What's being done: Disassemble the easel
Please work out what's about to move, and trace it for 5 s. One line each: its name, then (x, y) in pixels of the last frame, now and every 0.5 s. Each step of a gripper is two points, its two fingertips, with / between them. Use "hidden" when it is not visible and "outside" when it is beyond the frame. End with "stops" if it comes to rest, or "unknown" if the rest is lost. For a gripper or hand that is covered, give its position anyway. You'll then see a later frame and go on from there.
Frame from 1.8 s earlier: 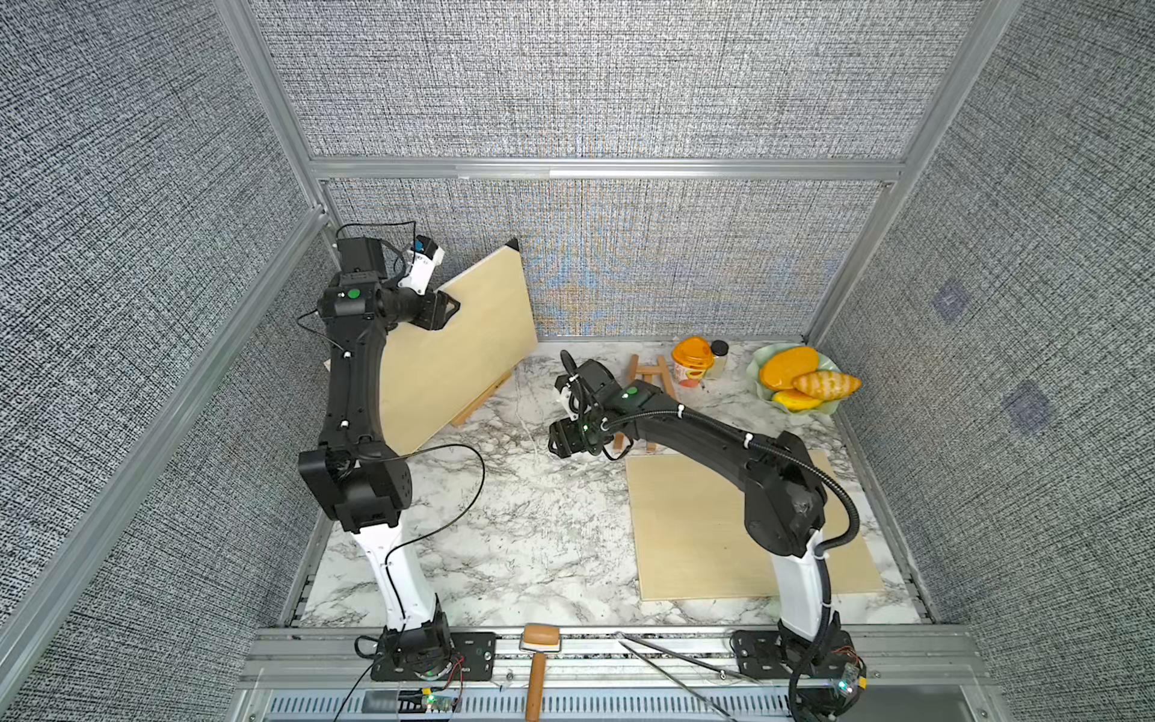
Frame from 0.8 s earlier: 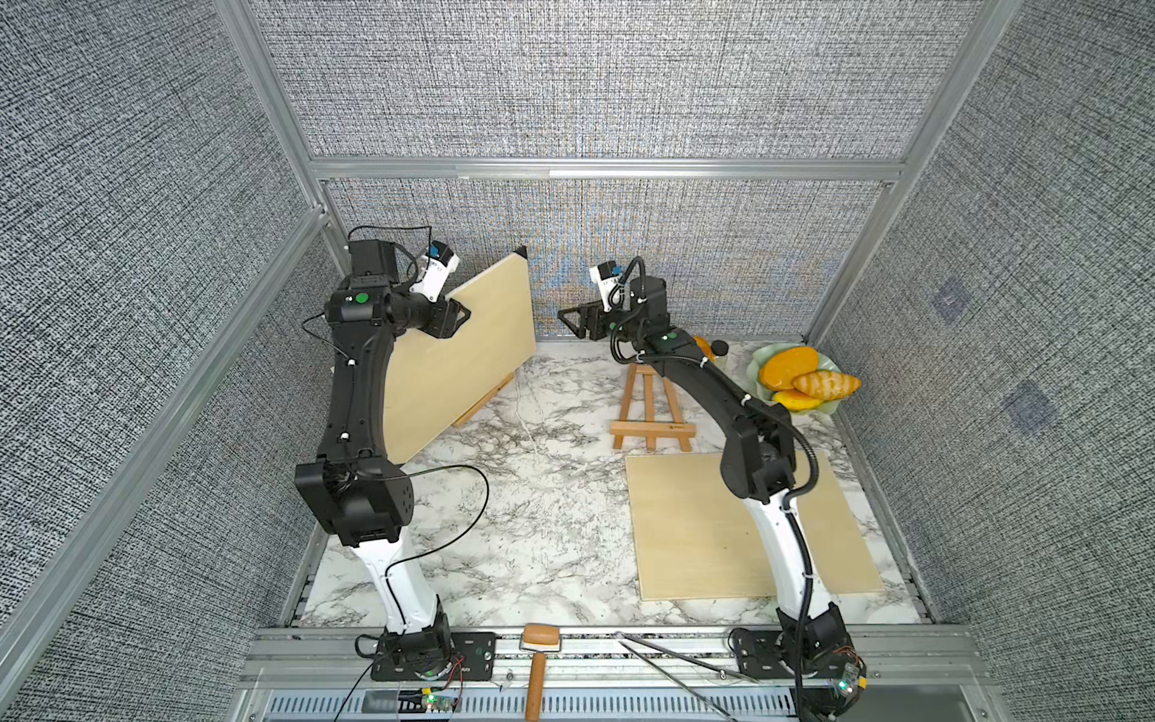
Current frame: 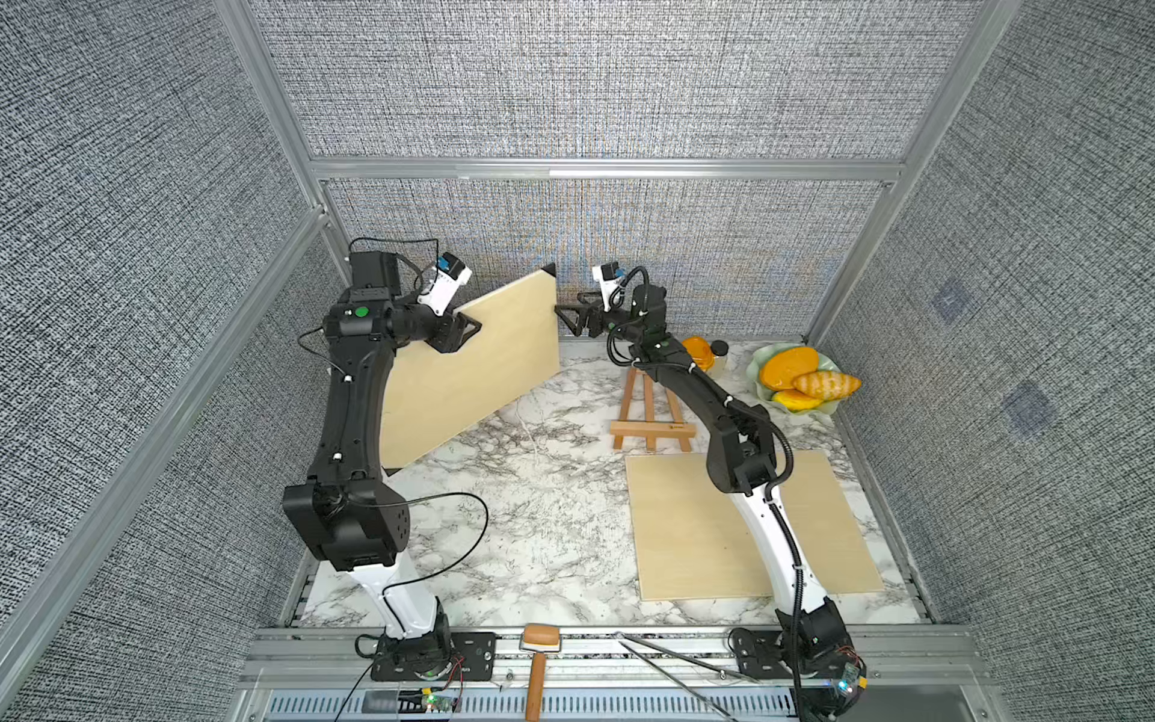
plywood board with black corners: (467, 366) (480, 375) (496, 382) (516, 389) (531, 402) (538, 415) (519, 453) (500, 491) (487, 523) (481, 540) (478, 546)
robot's left gripper: (459, 312)/(479, 326) (472, 317)/(490, 333) (476, 315)/(495, 333) (491, 325)/(508, 341) (499, 324)/(515, 342) (497, 324)/(517, 343) (492, 348)/(521, 369) (481, 352)/(515, 370) (466, 359)/(505, 373) (459, 379)/(497, 383) (477, 434)/(497, 423)
robot's right gripper: (556, 307)/(577, 295) (550, 319)/(562, 301) (572, 324)/(571, 323) (594, 328)/(592, 327) (613, 316)/(612, 315) (615, 330)/(616, 330) (588, 373)/(589, 373) (573, 412)/(574, 413) (570, 460)/(571, 461) (573, 482)/(574, 484) (574, 489)/(575, 491)

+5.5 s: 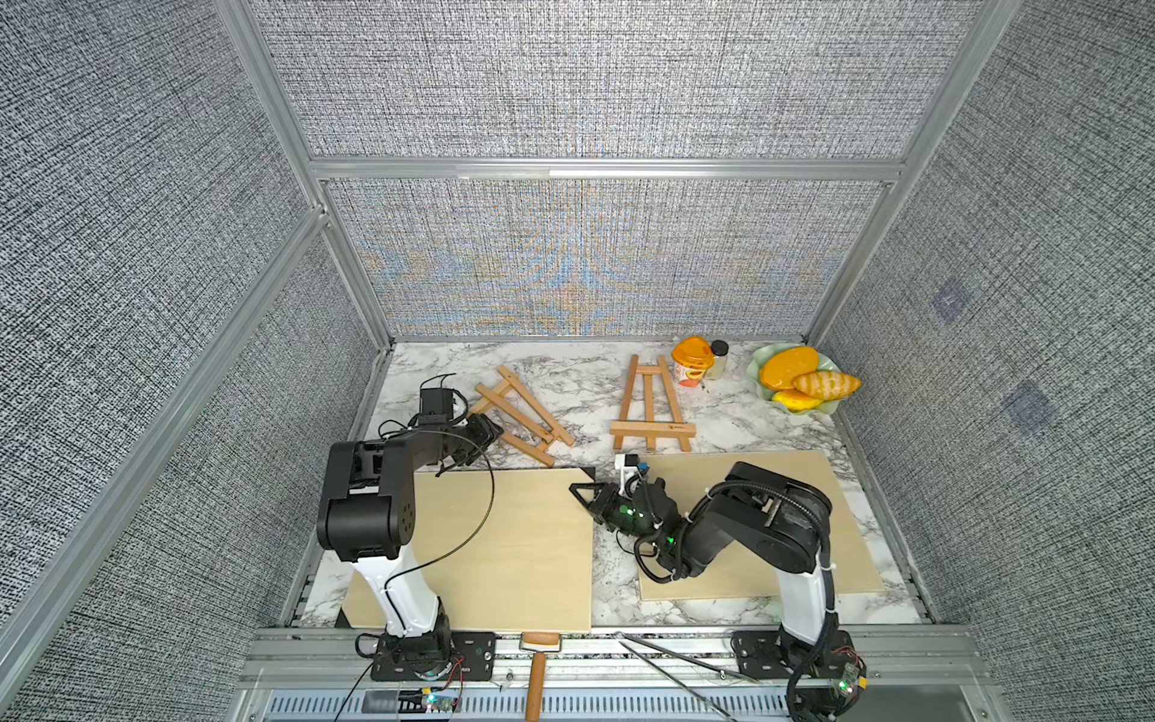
plywood board with black corners: (476, 547) (480, 545) (484, 537) (481, 524) (479, 514) stops
small wooden easel: (516, 417) (520, 413) (511, 402) (497, 383) (494, 371) (495, 365) (506, 397) (512, 414) (517, 427) (537, 409) (565, 370)
robot's left gripper: (487, 447)/(503, 431) (497, 429)/(505, 418) (493, 403)/(496, 397) (479, 379)/(481, 375) (477, 361)/(479, 356) (478, 361)/(480, 356) (487, 394)/(488, 389) (491, 410)/(492, 404) (493, 420)/(494, 414) (491, 424)/(499, 389) (465, 399)/(490, 388)
robot's right gripper: (573, 490)/(575, 492) (577, 486)/(579, 487) (580, 481)/(581, 482) (576, 464)/(577, 466) (582, 466)/(590, 472) (580, 450)/(602, 450) (577, 459)/(599, 434) (555, 458)/(573, 426) (558, 444)/(559, 439) (567, 424)/(570, 417) (608, 375)/(613, 371)

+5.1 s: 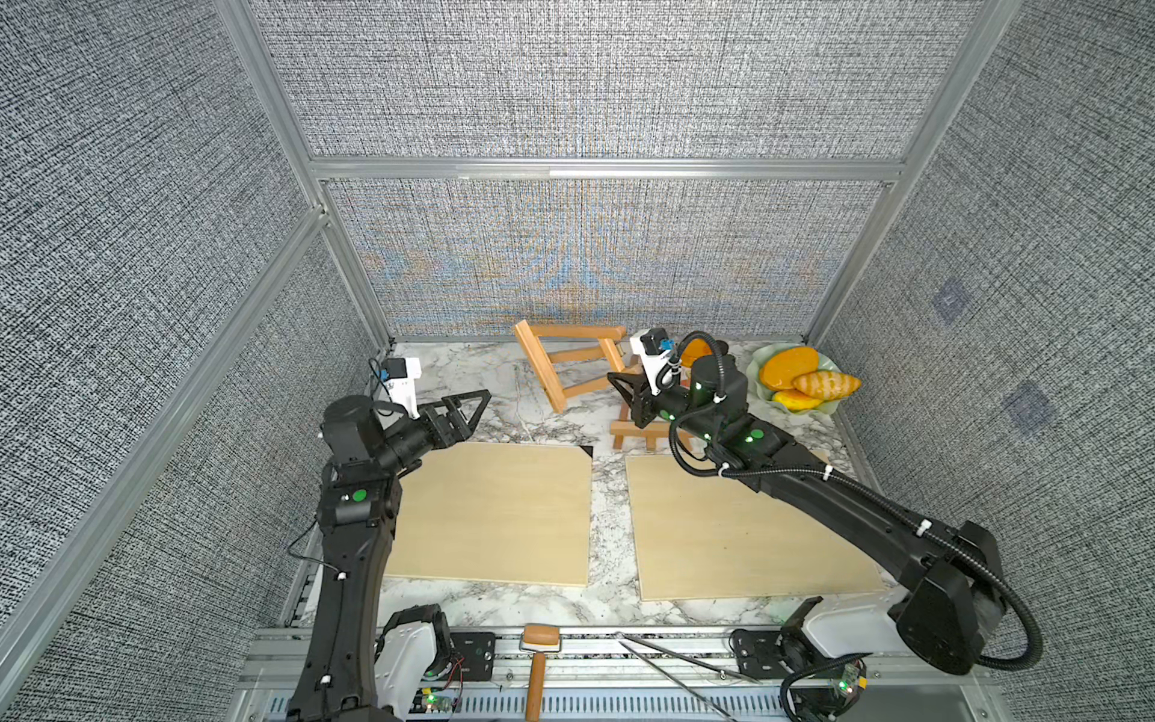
small wooden easel: (570, 363) (558, 384) (545, 389) (534, 378) (527, 366) (525, 362) (527, 360) (523, 368) (524, 377) stops
robot's left gripper: (460, 401)/(487, 393) (505, 414)/(517, 404) (531, 420)/(534, 416) (530, 411)/(533, 405) (527, 398)/(529, 392) (525, 397)/(527, 391) (525, 397)/(528, 392) (520, 402)/(522, 397) (508, 397)/(513, 393) (498, 398)/(504, 396) (489, 404)/(507, 399)
robot's right gripper: (608, 375)/(613, 371) (595, 384)/(599, 383) (574, 384)/(578, 381) (597, 418)/(630, 394) (541, 396)/(580, 364) (527, 370)/(535, 363) (532, 369)/(537, 365) (534, 382)/(557, 363) (537, 369)/(568, 346) (545, 358)/(558, 349) (541, 357)/(551, 350)

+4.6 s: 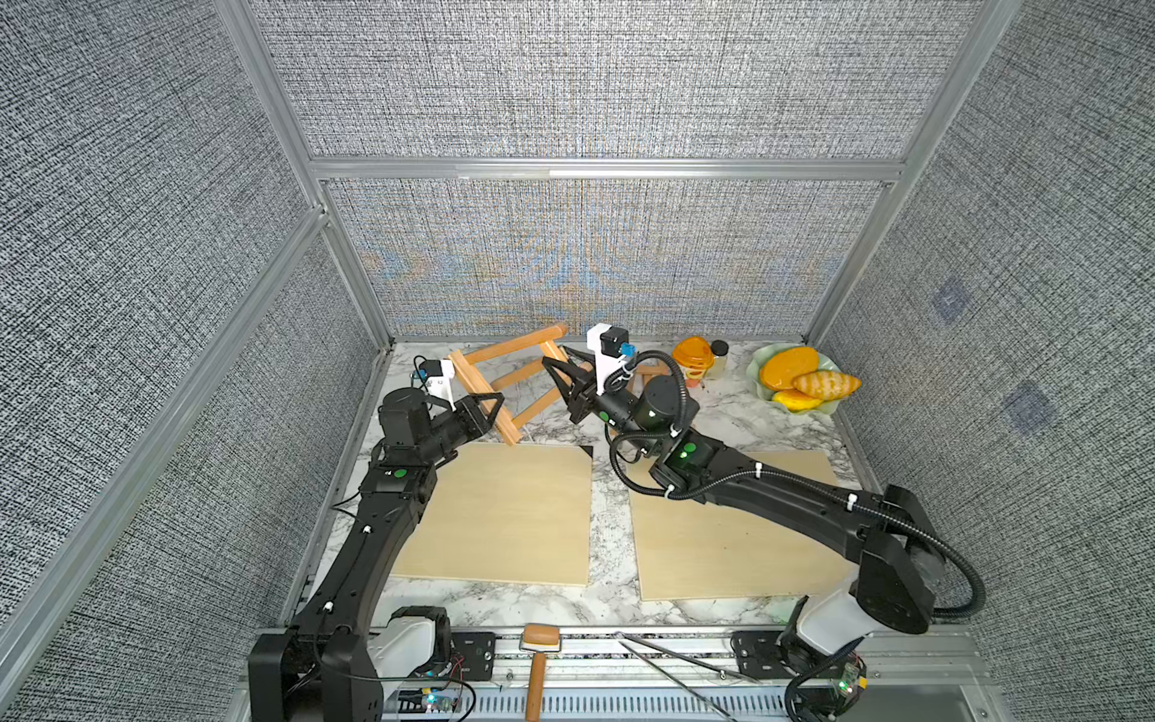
small wooden easel: (518, 381) (516, 376) (523, 362) (516, 356) (521, 368) (528, 377) (537, 380) (540, 386) (511, 390) stops
robot's left gripper: (497, 400)/(503, 397) (488, 406)/(510, 399) (465, 406)/(501, 395) (448, 413)/(488, 402) (446, 419)/(486, 408) (448, 423)/(487, 412) (448, 425)/(487, 414) (446, 424)/(486, 413) (446, 426)/(486, 415) (441, 418)/(483, 407) (404, 361)/(456, 354)
robot's right gripper: (546, 358)/(554, 352) (542, 354)/(552, 348) (554, 334)/(563, 332) (546, 334)/(552, 337) (554, 355)/(560, 360) (557, 363)/(562, 368) (560, 357)/(572, 365) (560, 365)/(578, 374) (545, 382)/(573, 390) (552, 358)/(587, 358) (625, 356)/(674, 347)

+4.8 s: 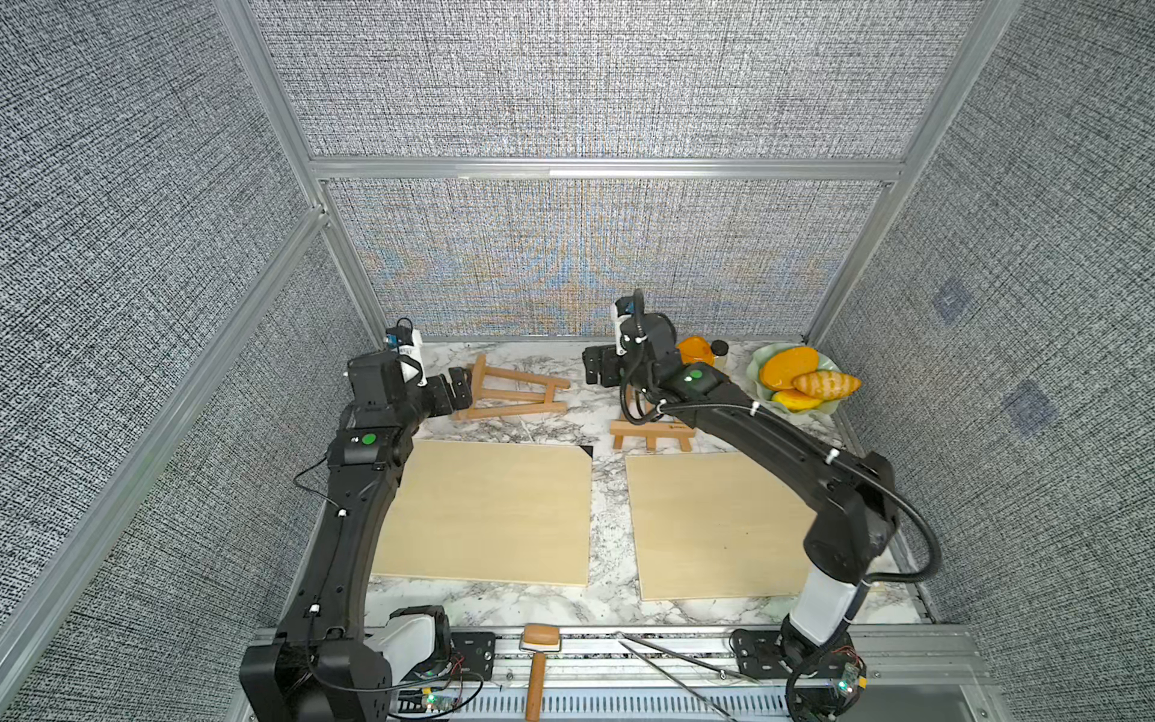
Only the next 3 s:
robot's left gripper: (421, 380)/(469, 372) (391, 381)/(446, 376) (383, 455)/(433, 441) (394, 453)/(441, 439) (407, 444)/(454, 436) stops
robot's right gripper: (586, 354)/(629, 348) (694, 406)/(745, 402) (754, 443)/(804, 453) (766, 451)/(815, 465) (761, 456)/(808, 468) (759, 429)/(804, 440) (756, 432)/(801, 443)

